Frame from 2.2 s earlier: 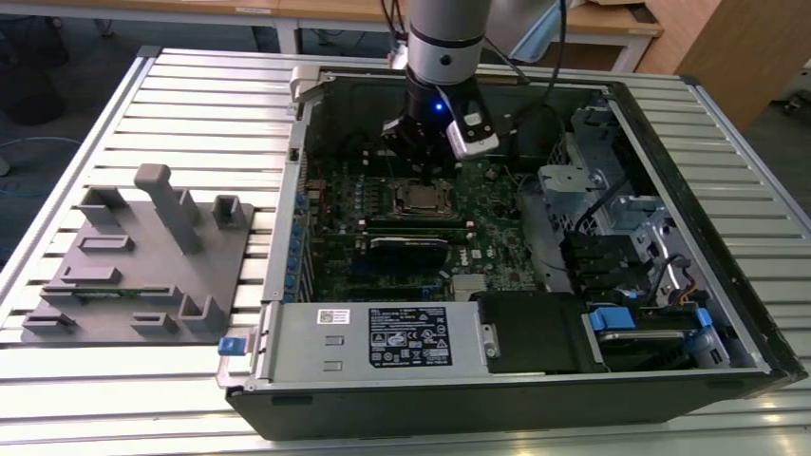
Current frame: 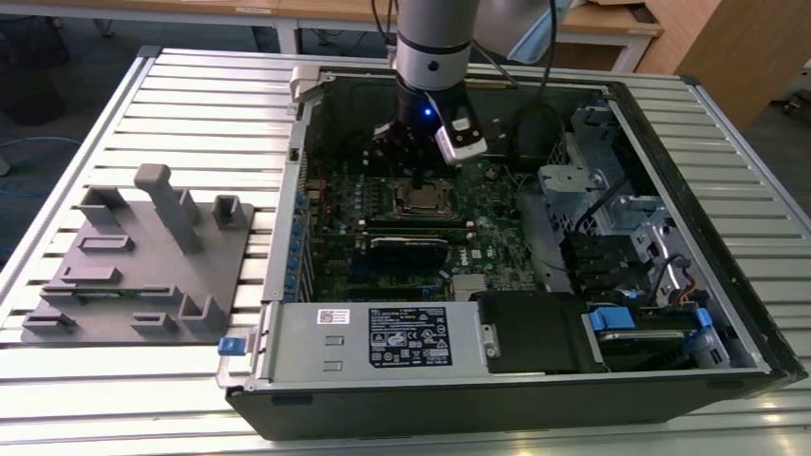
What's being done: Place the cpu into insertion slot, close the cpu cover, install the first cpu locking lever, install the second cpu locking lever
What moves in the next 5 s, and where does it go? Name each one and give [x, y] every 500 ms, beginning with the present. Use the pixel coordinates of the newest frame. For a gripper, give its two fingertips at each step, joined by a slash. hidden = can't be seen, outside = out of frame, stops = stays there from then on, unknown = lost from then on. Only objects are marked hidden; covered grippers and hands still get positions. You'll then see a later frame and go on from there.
gripper: [419, 192]/[419, 192] [417, 195]/[417, 195] [415, 196]/[415, 196] [410, 197]/[410, 197] stops

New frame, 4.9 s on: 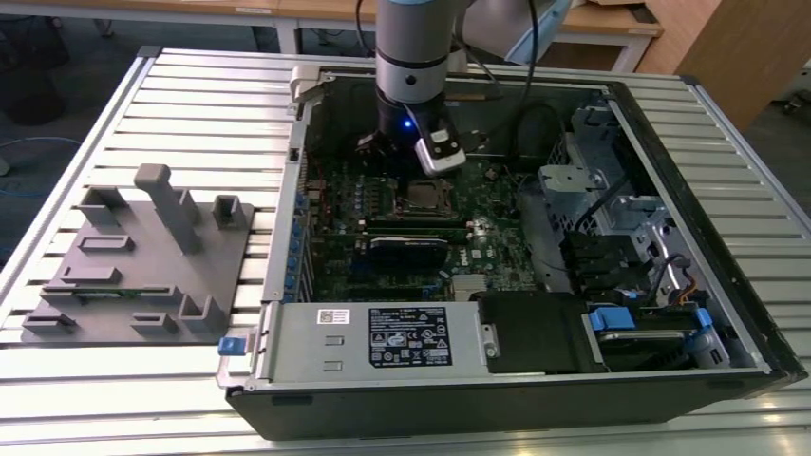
gripper: [405, 201]/[405, 201] [405, 197]/[405, 197] [406, 196]/[405, 196] [411, 196]/[411, 196] [419, 196]/[419, 196] stops

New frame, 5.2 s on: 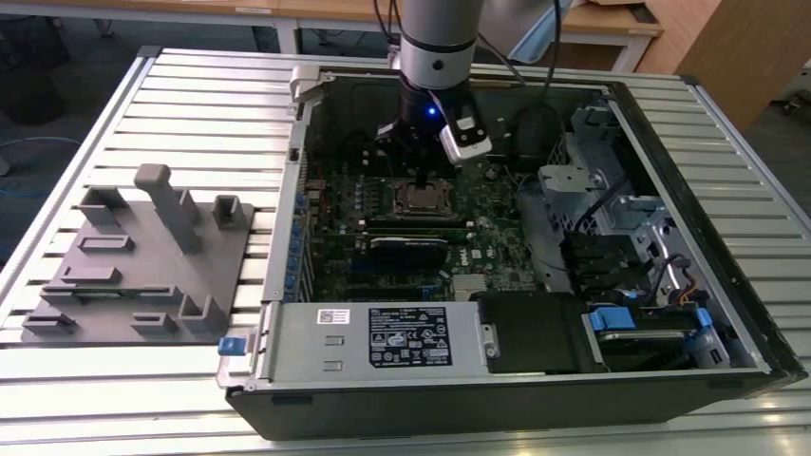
gripper: [422, 193]/[422, 193] [423, 190]/[422, 190] [423, 187]/[423, 187] [424, 183]/[423, 183] [424, 177]/[424, 177] [425, 173]/[425, 173] [425, 172]/[425, 172] [424, 172]/[424, 172] [418, 172]/[418, 172] [411, 173]/[411, 173] [402, 173]/[401, 173]

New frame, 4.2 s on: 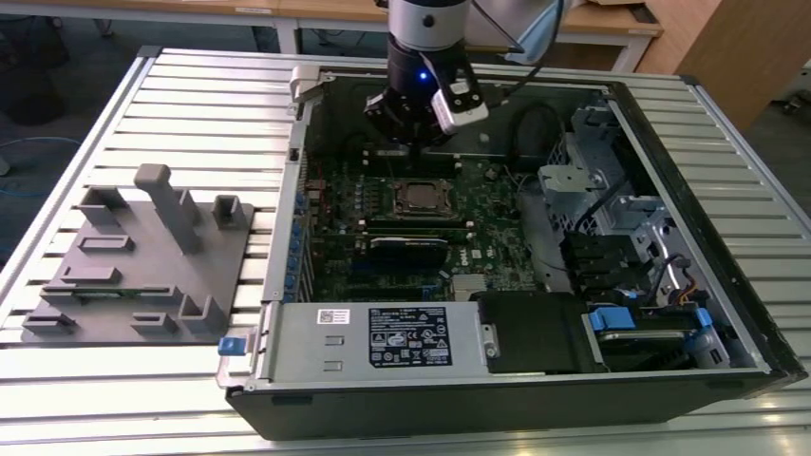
gripper: [415, 172]/[415, 172] [408, 173]/[407, 173] [398, 173]/[397, 173] [389, 173]/[388, 173] [383, 173]/[383, 173] [383, 173]/[383, 173] [382, 170]/[382, 170] [382, 170]/[382, 170] [382, 168]/[382, 168] [379, 165]/[379, 165] [376, 162]/[376, 162]

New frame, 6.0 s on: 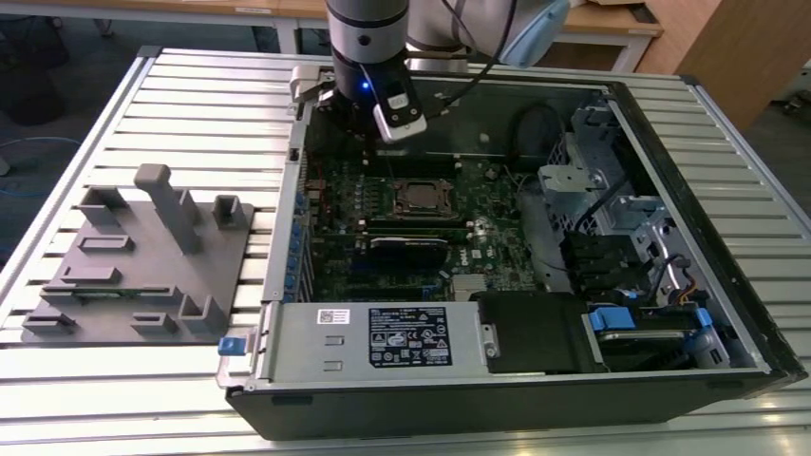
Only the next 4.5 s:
metal cpu locking lever: [389, 167] [389, 167] [389, 166] [389, 166] [391, 164] [394, 164] [398, 163] [405, 163] [414, 167] [414, 167]
gripper: [374, 159]/[374, 159] [374, 158]/[374, 158] [374, 155]/[373, 155] [376, 155]/[376, 155] [378, 155]/[378, 155] [383, 155]/[383, 155] [390, 156]/[390, 156] [399, 156]/[398, 156] stops

